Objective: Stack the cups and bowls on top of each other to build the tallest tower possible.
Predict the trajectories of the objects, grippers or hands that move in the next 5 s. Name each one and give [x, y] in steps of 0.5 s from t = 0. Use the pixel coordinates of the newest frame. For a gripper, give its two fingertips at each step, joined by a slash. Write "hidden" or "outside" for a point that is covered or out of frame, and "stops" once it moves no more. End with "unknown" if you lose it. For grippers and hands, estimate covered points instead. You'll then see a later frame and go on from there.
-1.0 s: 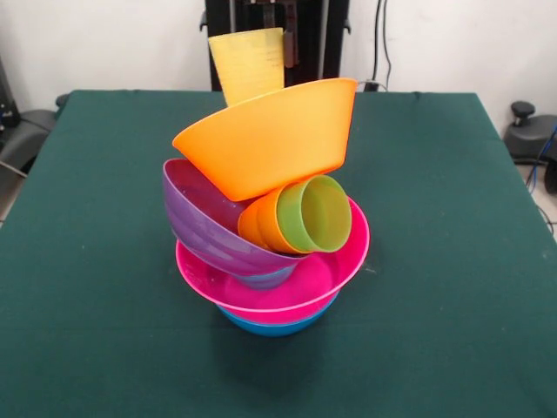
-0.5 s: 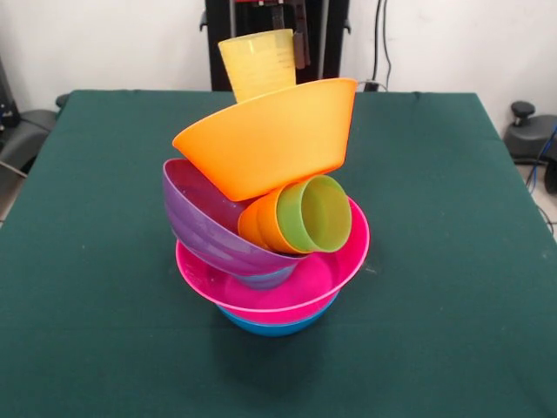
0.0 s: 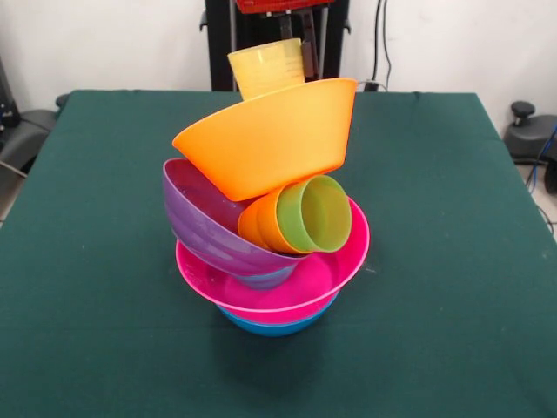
robot gripper: [292, 77]/[310, 77] [295, 82]/[325, 79] [292, 83]/[342, 74] [291, 78]/[340, 70] [255, 56]/[304, 57] outside outside outside outside outside outside

